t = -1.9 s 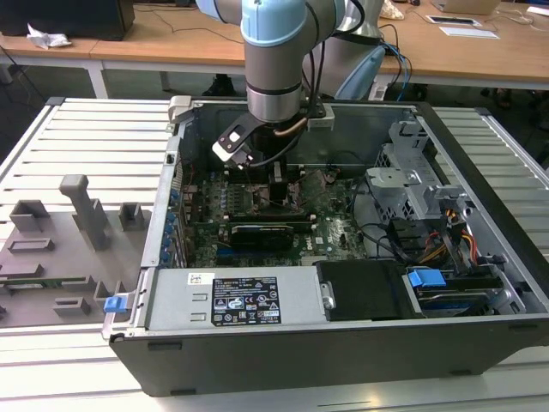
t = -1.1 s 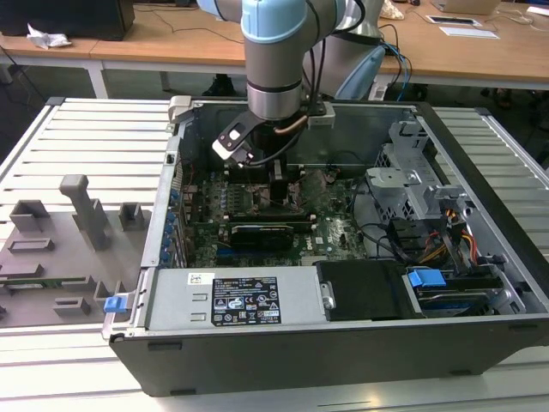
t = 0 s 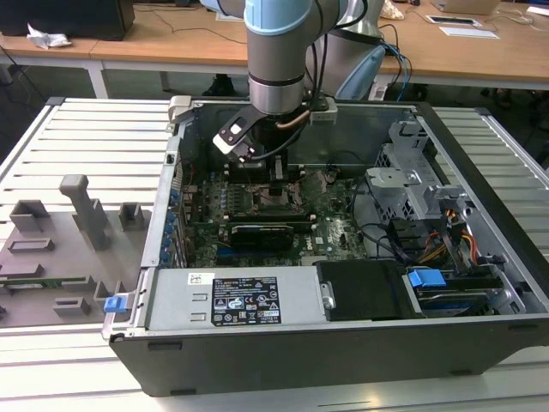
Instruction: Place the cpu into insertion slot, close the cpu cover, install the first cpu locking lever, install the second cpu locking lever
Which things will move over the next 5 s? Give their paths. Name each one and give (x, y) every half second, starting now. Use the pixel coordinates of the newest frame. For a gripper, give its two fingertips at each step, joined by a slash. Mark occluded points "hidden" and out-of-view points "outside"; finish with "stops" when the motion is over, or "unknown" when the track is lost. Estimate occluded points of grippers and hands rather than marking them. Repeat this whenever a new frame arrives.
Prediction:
gripper: (276, 195)/(276, 195) (276, 194)/(276, 194) (276, 194)/(276, 193) (276, 192)/(276, 192) (276, 191)/(276, 190) (276, 190)/(276, 190) (276, 190)/(276, 189) (276, 189)/(276, 189) (277, 189)/(277, 188) (277, 186)/(277, 186) (277, 184)/(277, 183)

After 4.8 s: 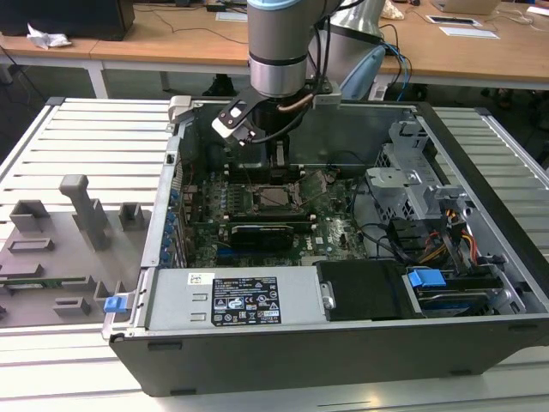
gripper: (277, 185)/(277, 185) (277, 179)/(277, 179) (278, 174)/(278, 174) (283, 174)/(283, 174) (289, 174)/(288, 174) (293, 174)/(293, 174) (296, 174)/(296, 174) (299, 174)/(299, 174) (302, 174)/(302, 173) (306, 174)/(306, 173) (310, 174)/(310, 173)

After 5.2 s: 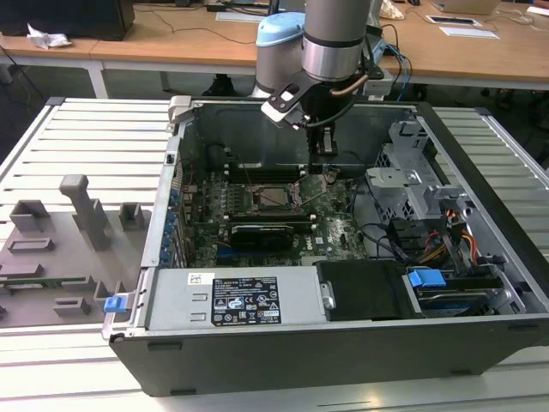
gripper: (314, 174)/(314, 173) (320, 174)/(320, 173) (324, 174)/(324, 174) (326, 175)/(326, 175) (332, 175)/(332, 175) (336, 177)/(335, 177) (336, 180)/(336, 179) (334, 181)/(334, 180) (330, 181)/(330, 180) (326, 181)/(326, 180) (320, 181)/(320, 180)

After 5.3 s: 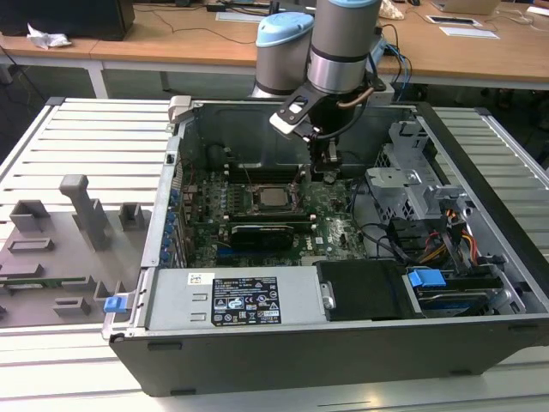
metal CPU socket cover: (300, 186) (298, 187) (295, 187) (290, 189) (283, 192) (275, 197) stops
gripper: (316, 181)/(316, 180) (312, 181)/(312, 181) (308, 181)/(308, 181) (305, 181)/(305, 181) (301, 181)/(301, 181) (297, 181)/(297, 181) (288, 182)/(288, 182) (280, 182)/(280, 182) (277, 183)/(277, 182) stops

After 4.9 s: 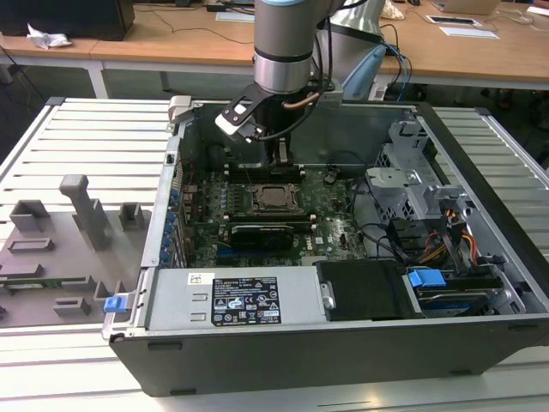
gripper: (275, 182)/(275, 182) (275, 174)/(275, 174) (276, 165)/(276, 165) (277, 160)/(276, 160) stops

